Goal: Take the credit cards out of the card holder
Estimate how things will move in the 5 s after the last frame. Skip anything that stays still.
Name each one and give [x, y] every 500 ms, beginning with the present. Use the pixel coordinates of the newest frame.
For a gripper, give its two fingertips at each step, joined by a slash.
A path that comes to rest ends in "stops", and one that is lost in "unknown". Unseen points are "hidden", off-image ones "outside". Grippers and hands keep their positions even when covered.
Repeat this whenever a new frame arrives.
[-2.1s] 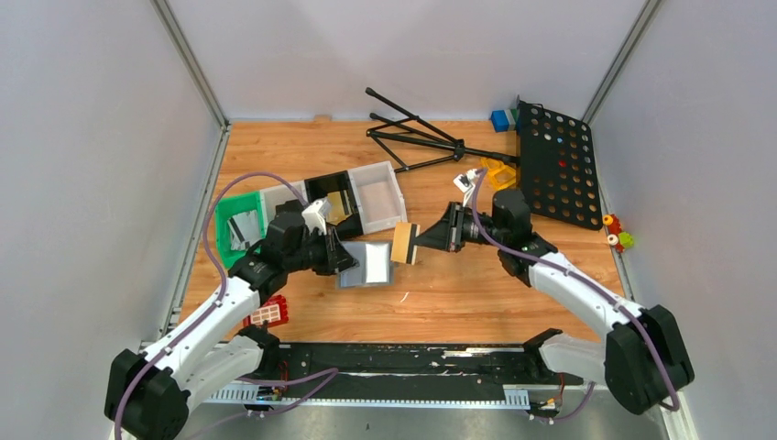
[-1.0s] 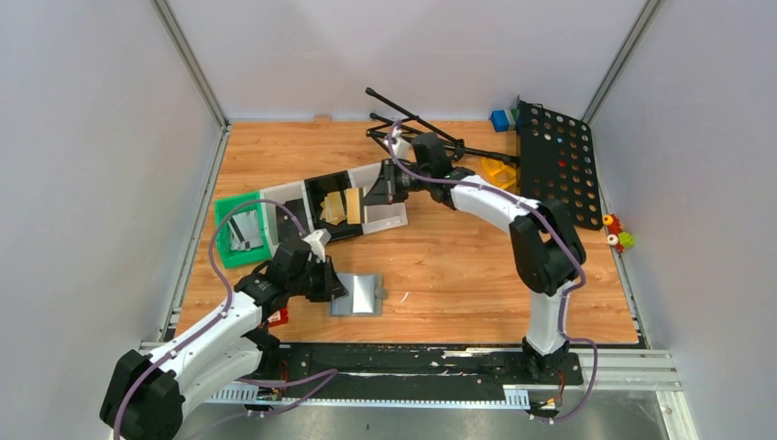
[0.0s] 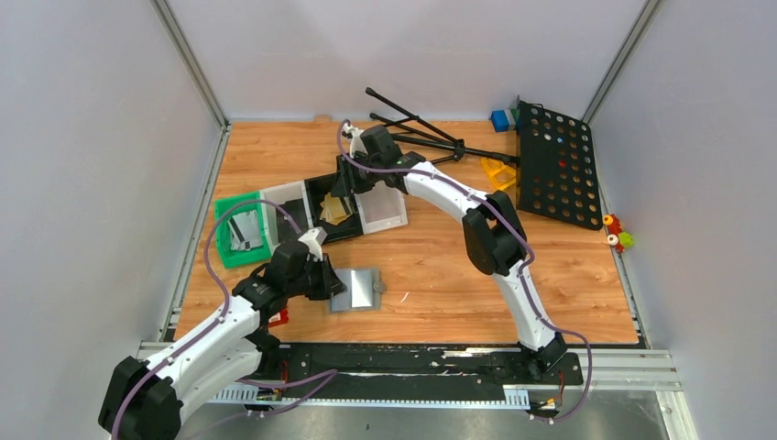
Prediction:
grey card holder: [356, 289] [362, 287] [380, 295] [388, 297] [386, 297] [388, 297] stops
robot's left gripper: [344, 287]/[345, 287] [349, 285]/[350, 285] [368, 291]/[369, 291] [375, 289]/[381, 289] [370, 289]/[382, 290] [369, 288]/[384, 290] [371, 288]/[383, 290] stops
robot's right gripper: [336, 192]/[345, 190] [368, 207]/[380, 201] [413, 254]/[424, 249] [397, 275]/[406, 272] [395, 276]/[403, 273] [396, 276]/[404, 273] [397, 276]/[404, 274] [395, 298]/[398, 297] [395, 301]/[398, 300] [388, 304]/[397, 303] [377, 302]/[395, 302]

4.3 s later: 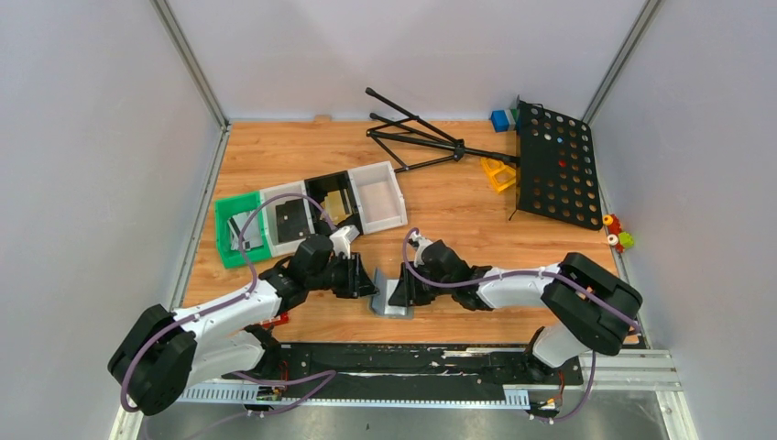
robot's right gripper: [389, 302]/[396, 301] [379, 304]/[397, 303] [377, 302]/[394, 303] [377, 302]/[394, 302] [379, 303]/[395, 304] [384, 301]/[394, 301] [378, 300]/[387, 299] [379, 302]/[383, 301] [375, 301]/[383, 299] [369, 296]/[380, 293] [379, 294]/[393, 293]

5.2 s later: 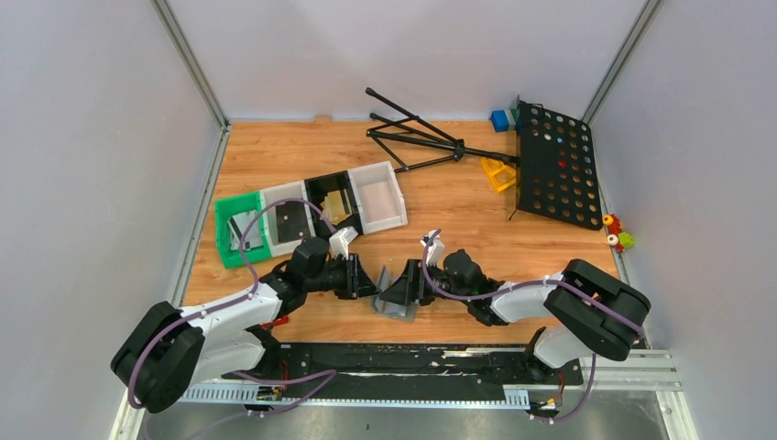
robot's left gripper: [378, 292]/[381, 292] [374, 293]/[385, 293] [377, 295]/[383, 295] [379, 295]/[381, 295] [379, 295]/[382, 295] [382, 294]/[385, 294] [381, 293]/[390, 295] [378, 297]/[394, 300] [382, 295]/[400, 299] stops
robot's right gripper: [381, 295]/[394, 294] [377, 295]/[389, 293] [374, 294]/[385, 293] [381, 294]/[394, 294] [394, 293]/[401, 295] [399, 297]/[400, 297] [399, 296]/[400, 297] [399, 295]/[399, 295] [396, 296]/[397, 296] [393, 298]/[394, 298] [392, 301]/[393, 301]

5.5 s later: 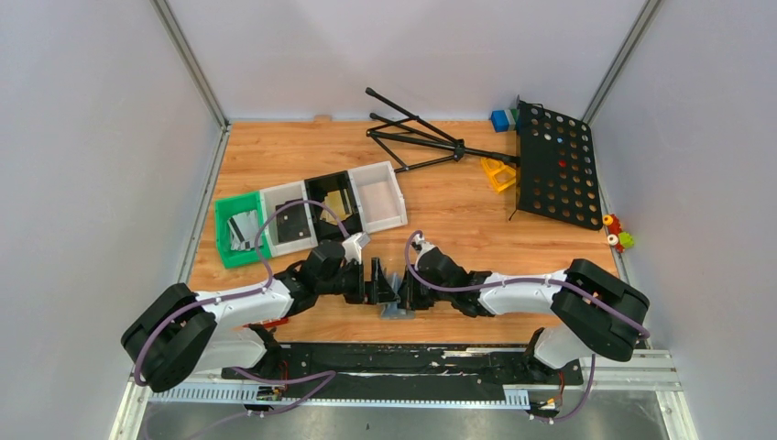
robot's right gripper: [391, 304]/[392, 304] [391, 305]/[391, 305] [388, 304]/[389, 304] [387, 303]/[387, 303] [390, 301]/[392, 301] [387, 301]/[390, 301] [387, 301]/[389, 301] [395, 303]/[404, 303] [391, 287]/[403, 290] [390, 285]/[395, 286] [391, 287]/[395, 288]

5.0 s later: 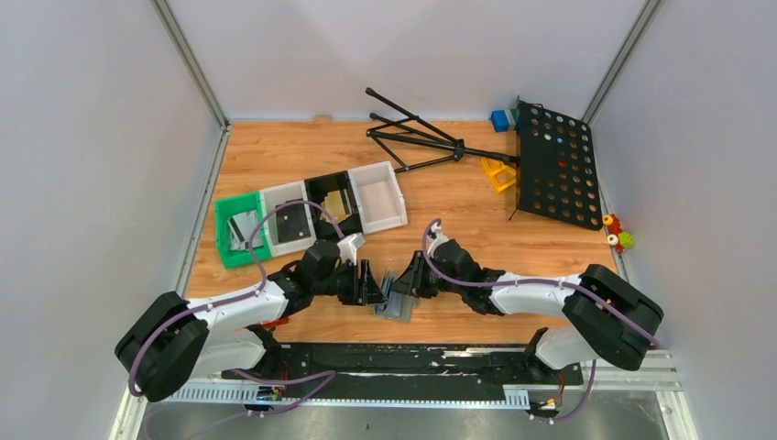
robot's right gripper: [391, 287]/[395, 288] [392, 288]/[394, 288] [391, 287]/[392, 287] [395, 288]/[395, 288] [393, 287]/[402, 289] [400, 291]/[407, 292] [400, 289]/[418, 290] [394, 286]/[404, 286] [394, 296]/[394, 296] [394, 299]/[394, 299] [388, 302]/[389, 302]

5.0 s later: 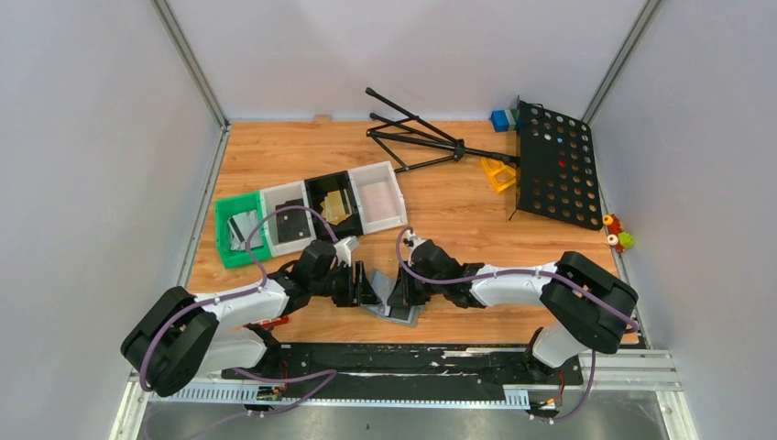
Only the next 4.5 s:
grey card holder: [391, 298] [394, 292] [398, 286] [402, 282] [403, 279] stops
robot's left gripper: [370, 303]/[381, 302] [377, 299]/[377, 299] [385, 294]/[385, 294] [388, 289]/[388, 289] [389, 285]/[389, 285] [388, 281]/[388, 281] stops
robot's right gripper: [388, 302]/[389, 302] [393, 294]/[400, 294] [401, 293]/[410, 293] [396, 280]/[401, 281] [400, 278]/[401, 279] [401, 274]/[401, 274] [407, 281]/[407, 281] [407, 281]/[410, 282] [404, 276]/[406, 279] [403, 278]/[403, 278]

